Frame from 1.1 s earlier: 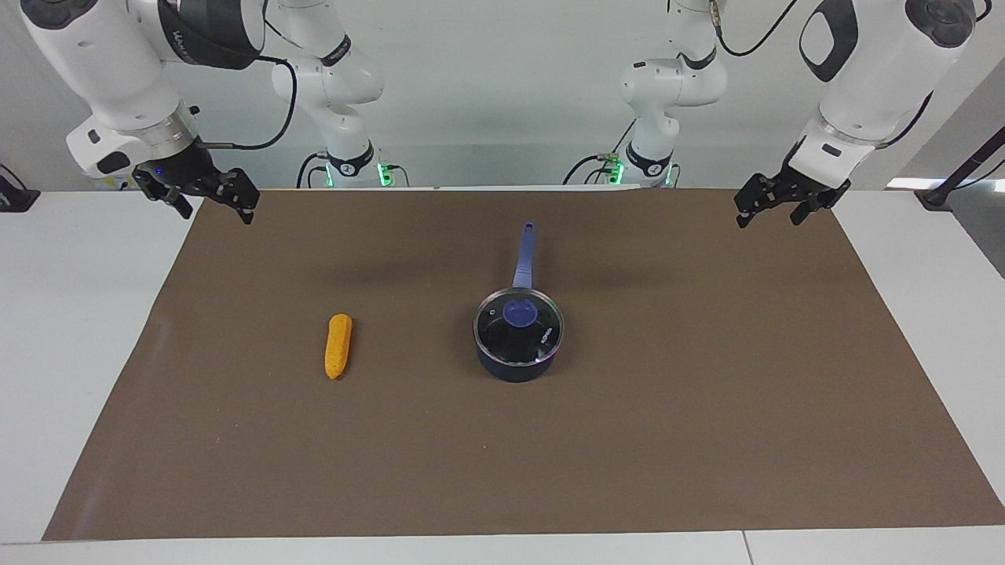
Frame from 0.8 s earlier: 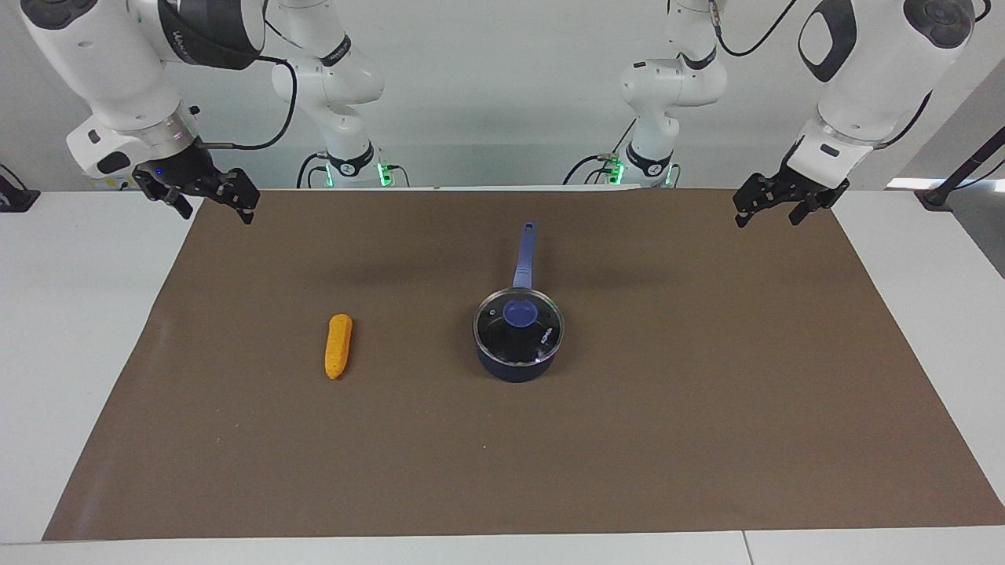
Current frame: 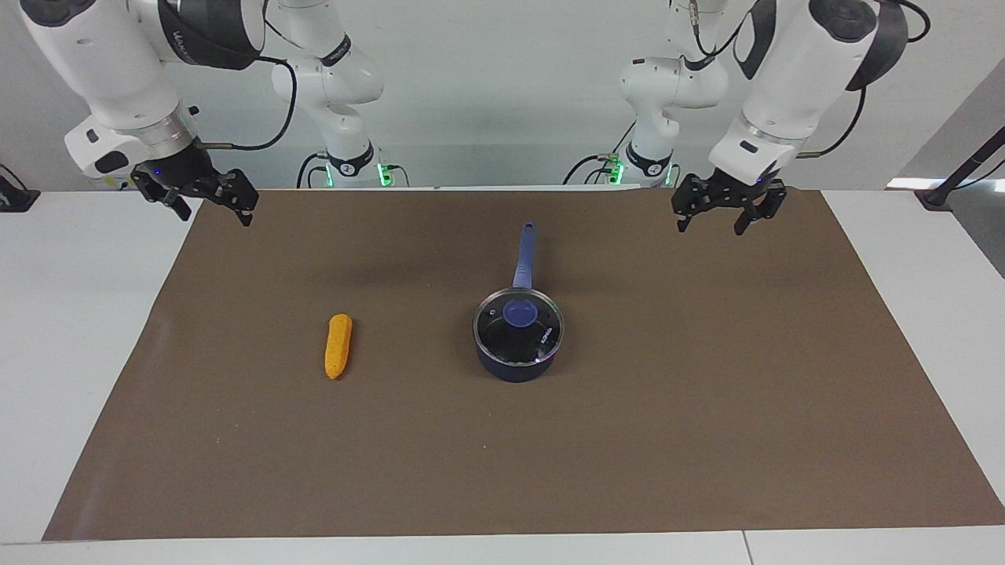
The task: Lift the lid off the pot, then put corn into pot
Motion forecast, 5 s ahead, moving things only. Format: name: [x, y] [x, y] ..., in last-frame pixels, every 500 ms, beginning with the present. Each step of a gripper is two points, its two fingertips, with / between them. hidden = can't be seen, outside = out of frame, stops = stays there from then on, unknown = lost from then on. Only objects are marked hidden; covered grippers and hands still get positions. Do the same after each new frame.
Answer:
yellow corn cob: [338, 345] [338, 345] [338, 345] [338, 345] [338, 345] [338, 345] [335, 348] [313, 329] [302, 322] [335, 313] [426, 310]
glass lid with blue knob: [518, 325] [518, 325] [518, 325] [518, 325] [518, 325] [518, 325] [518, 325] [518, 325] [518, 325] [542, 310] [614, 308]
robot's left gripper: [685, 228]/[738, 231] [561, 283]/[611, 285] [508, 305]/[556, 307] [499, 310]/[547, 313] [498, 319]/[545, 321] [501, 322]/[545, 324] [504, 322]/[545, 325] [504, 322]/[540, 324] [505, 321]/[537, 323] [521, 299]/[555, 300] [601, 303]/[636, 301]
robot's right gripper: [188, 217]/[245, 222] [205, 273]/[260, 275] [253, 303]/[303, 306] [287, 322]/[335, 323] [312, 339]/[357, 334] [317, 340]/[359, 335] [328, 340]/[347, 338] [305, 319]/[327, 317] [295, 308]/[318, 306] [312, 303]/[335, 300] [431, 301]/[453, 297]

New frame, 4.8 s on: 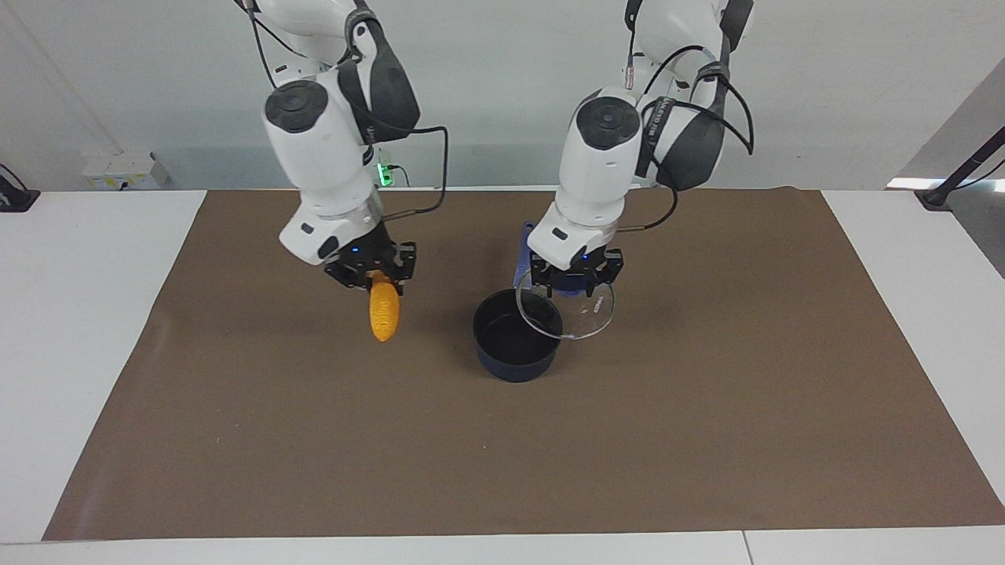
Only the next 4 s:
yellow corn cob: [383, 306] [491, 316] [523, 323] [533, 331] [525, 338] stops
glass lid with blue knob: [565, 300] [690, 322] [755, 334] [768, 334] [756, 330] stops
robot's left gripper: [559, 295]/[594, 294] [685, 320]/[721, 318] [778, 335]/[812, 334] [762, 331]/[792, 329] [752, 329]/[780, 327] [751, 327]/[792, 324] [774, 315]/[822, 313] [772, 249]/[823, 247] [745, 230]/[794, 227]
robot's right gripper: [385, 296]/[408, 293] [478, 307]/[499, 303] [513, 317]/[533, 313] [518, 330]/[537, 325] [513, 328]/[550, 317] [446, 310]/[496, 302] [281, 260]/[336, 260] [227, 223]/[283, 224] [223, 214]/[279, 213]

